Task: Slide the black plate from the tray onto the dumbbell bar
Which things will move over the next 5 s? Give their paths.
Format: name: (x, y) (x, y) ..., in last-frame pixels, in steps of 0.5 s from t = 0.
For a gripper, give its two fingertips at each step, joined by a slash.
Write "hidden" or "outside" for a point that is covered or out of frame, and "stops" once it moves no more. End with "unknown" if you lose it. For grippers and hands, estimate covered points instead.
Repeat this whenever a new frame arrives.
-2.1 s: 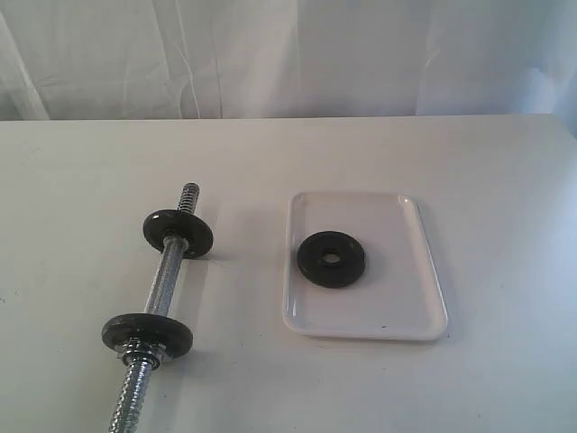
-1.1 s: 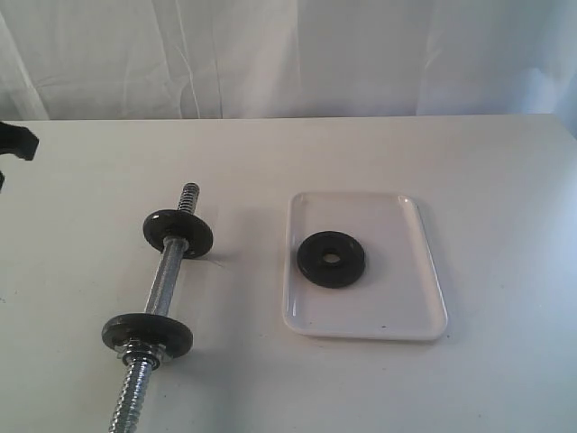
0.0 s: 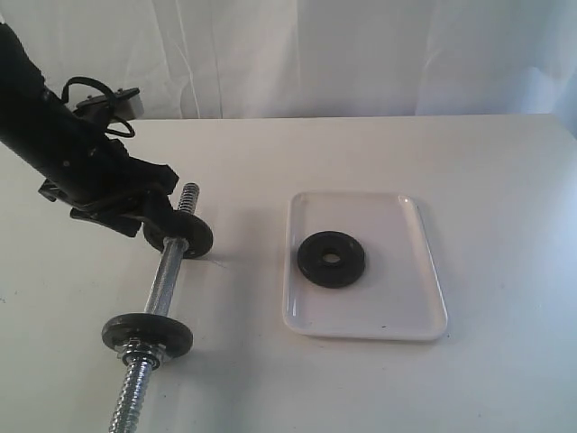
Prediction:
chrome dumbbell bar with two plates: (160, 292) (160, 292) (160, 292) (160, 292) (160, 292) (160, 292) (158, 293) (149, 295) (141, 297) (134, 278) (136, 280)
robot's left gripper: (138, 232)/(182, 225) (136, 245)/(180, 240) (146, 264)/(189, 257) (163, 278)/(206, 273) (164, 277)/(206, 271) (166, 285)/(205, 280) (170, 294)/(208, 288) (183, 291)/(207, 286) (168, 286)/(192, 285) (160, 259)/(182, 264) (165, 264)/(184, 272)

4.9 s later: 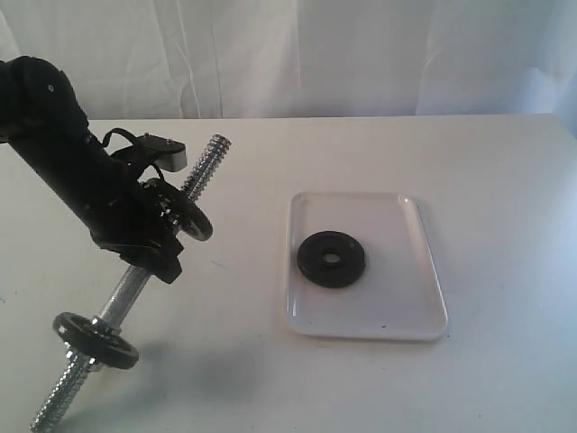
chrome dumbbell bar with two plates: (134, 280) (142, 282) (151, 285) (151, 286) (151, 287) (149, 293) stops
robot's left gripper: (163, 264)/(183, 272) (174, 269)/(190, 279) (184, 273)/(197, 285) (187, 278)/(196, 292) stops

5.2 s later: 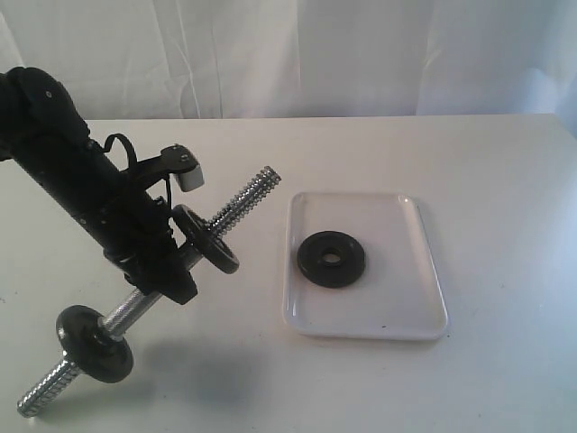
robot's right gripper: outside (555, 249)/(555, 249) (420, 182)/(420, 182) (326, 239)/(348, 208) (322, 273)/(347, 233) (313, 265)/(345, 225) (309, 264)/(344, 220) (313, 272)/(346, 225) (313, 273)/(344, 226) (308, 272)/(343, 228) (303, 268)/(339, 225)

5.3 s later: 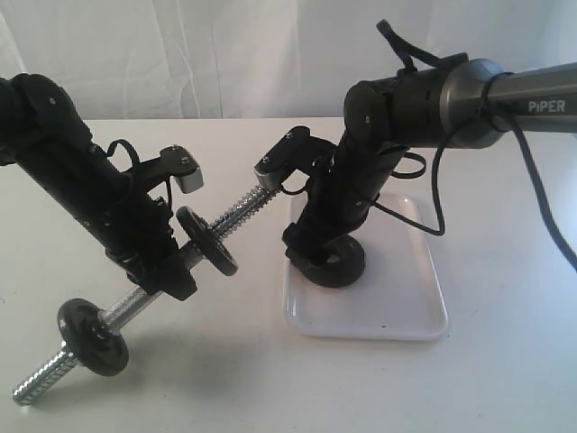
robot's right gripper: (298, 265)/(336, 224) (297, 265)/(340, 228) (300, 276)/(341, 234) (305, 279)/(345, 236) (305, 283)/(348, 238) stops

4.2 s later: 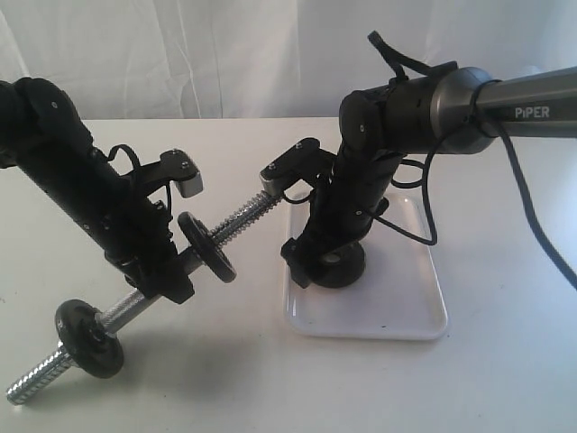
robot's right gripper: (303, 286)/(350, 236) (303, 285)/(349, 236) (302, 285)/(350, 236) (304, 285)/(347, 233) (301, 280)/(343, 227) (302, 279)/(344, 225) (303, 278)/(344, 225) (302, 276)/(343, 223) (302, 277)/(343, 224) (310, 289)/(347, 233) (314, 288)/(349, 232)

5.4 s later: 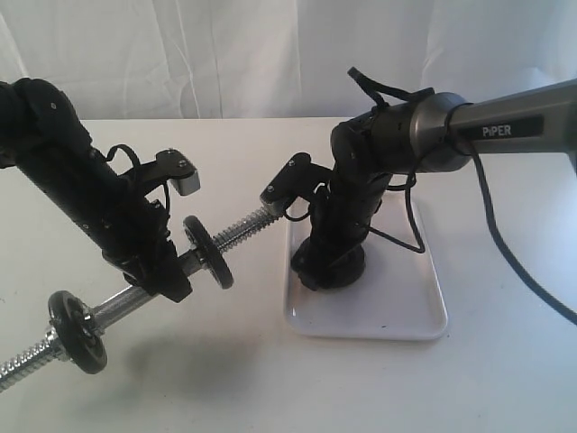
black weight plate: (331, 259) (331, 259) (330, 261) (330, 264) (330, 268) (331, 271) (331, 270) (333, 270) (334, 270) (339, 266) (342, 263)
robot's left gripper: (182, 276)/(194, 291) (182, 275)/(194, 289) (183, 274)/(194, 289) (183, 274)/(194, 289) (182, 275)/(194, 290) (181, 277)/(193, 292) (181, 277)/(193, 292) (181, 277)/(192, 292) (181, 277)/(193, 292) (183, 274)/(195, 289) (184, 245)/(197, 261)
robot's right gripper: (314, 291)/(349, 235) (315, 299)/(350, 243) (312, 304)/(349, 251) (309, 305)/(348, 252) (305, 310)/(348, 260) (311, 311)/(352, 260) (317, 313)/(356, 259) (322, 313)/(357, 264) (324, 311)/(362, 263) (317, 289)/(357, 243) (348, 267)/(400, 232)

